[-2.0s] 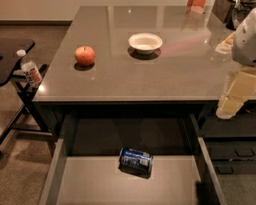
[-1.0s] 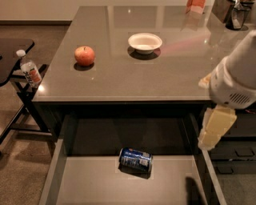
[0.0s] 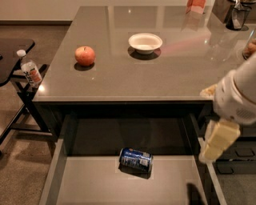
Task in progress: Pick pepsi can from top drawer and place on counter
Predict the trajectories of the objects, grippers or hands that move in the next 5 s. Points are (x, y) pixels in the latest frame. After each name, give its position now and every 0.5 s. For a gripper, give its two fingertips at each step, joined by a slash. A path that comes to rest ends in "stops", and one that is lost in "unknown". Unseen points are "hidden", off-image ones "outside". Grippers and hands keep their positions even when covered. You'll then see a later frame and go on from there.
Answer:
robot gripper with yellow fingers: (200, 94)/(204, 161) (202, 114)/(198, 182) (198, 120)/(191, 188) (190, 119)/(183, 186) (183, 118)/(176, 184) (172, 123)/(163, 186) (164, 128)/(153, 185) (162, 128)/(151, 185) (153, 131)/(144, 189) (149, 133)/(139, 189) (144, 135)/(134, 188)

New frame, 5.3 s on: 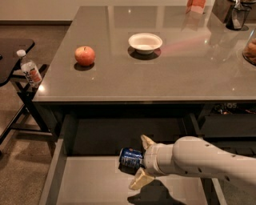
blue pepsi can: (136, 159) (136, 159) (135, 159) (135, 159) (141, 155) (151, 144) (162, 125) (167, 113) (166, 109) (160, 92) (156, 80)
robot gripper with yellow fingers: (142, 136)/(130, 188) (140, 140)/(130, 183) (137, 145)/(130, 176) (136, 149)/(131, 171) (141, 144)/(137, 167) (153, 132)/(150, 157) (164, 112)/(161, 140) (169, 99)/(166, 128) (166, 96)/(164, 124) (161, 80)/(159, 105) (157, 68)/(154, 91)

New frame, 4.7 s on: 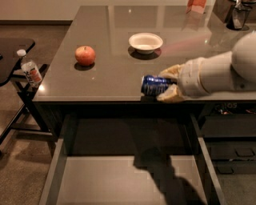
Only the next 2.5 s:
blue pepsi can: (158, 86) (154, 77) (151, 67) (148, 61) stops
robot gripper with yellow fingers: (159, 74)/(157, 99) (156, 65)/(153, 88) (153, 56)/(148, 77) (151, 51)/(145, 70) stops

